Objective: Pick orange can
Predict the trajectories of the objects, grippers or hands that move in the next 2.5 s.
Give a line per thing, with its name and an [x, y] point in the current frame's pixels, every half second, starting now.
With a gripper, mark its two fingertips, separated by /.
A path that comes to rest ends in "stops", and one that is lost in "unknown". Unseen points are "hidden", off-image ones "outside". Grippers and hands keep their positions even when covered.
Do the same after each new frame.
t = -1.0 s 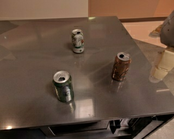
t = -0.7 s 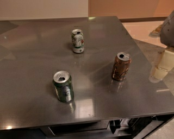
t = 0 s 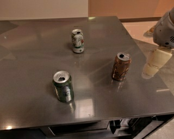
robot gripper: [145, 77]/[144, 35] [137, 77]/[138, 38] [130, 76]/[131, 41] [123, 75]/[124, 45] [120, 71]/[120, 50] [119, 68]/[119, 52]

